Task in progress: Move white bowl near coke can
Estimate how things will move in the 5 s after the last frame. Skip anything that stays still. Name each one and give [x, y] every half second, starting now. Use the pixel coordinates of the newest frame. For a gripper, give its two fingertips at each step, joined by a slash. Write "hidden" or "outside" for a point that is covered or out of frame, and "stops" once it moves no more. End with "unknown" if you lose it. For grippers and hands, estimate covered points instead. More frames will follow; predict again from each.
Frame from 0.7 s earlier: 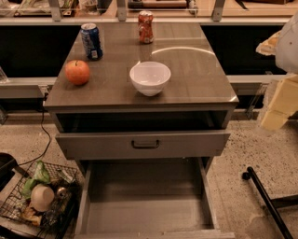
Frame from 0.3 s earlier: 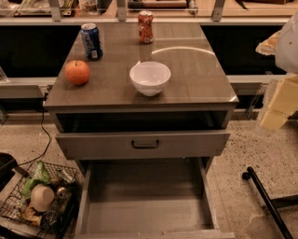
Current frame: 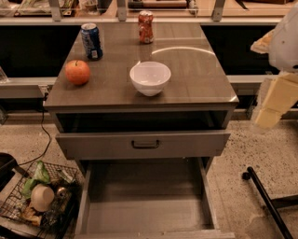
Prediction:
robot gripper: [259, 130]/[252, 48] [236, 120]/[229, 40] [216, 116]/[209, 39] [196, 114]/[189, 40] [177, 112]/[169, 43] [169, 116]/[163, 53] [163, 118]/[160, 60] [157, 115]/[158, 68] [155, 105]/[156, 81] [154, 99]/[155, 90] [154, 99]/[155, 91]

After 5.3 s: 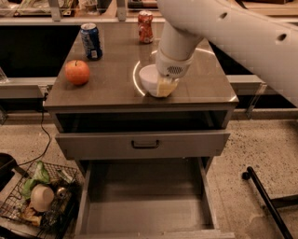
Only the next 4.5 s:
white bowl: [159, 80] [175, 63] [185, 47] [185, 37] [171, 24] [172, 26] [174, 29] [174, 31] [172, 33] [170, 36]
robot gripper: [162, 93]/[163, 86] [177, 75]/[178, 68] [186, 59]/[186, 52] [183, 49]/[184, 42] [171, 37]/[172, 31] [172, 39]/[173, 32] [172, 41]/[174, 35] [172, 44]/[173, 37] [170, 45]/[171, 39] [168, 49]/[170, 37]

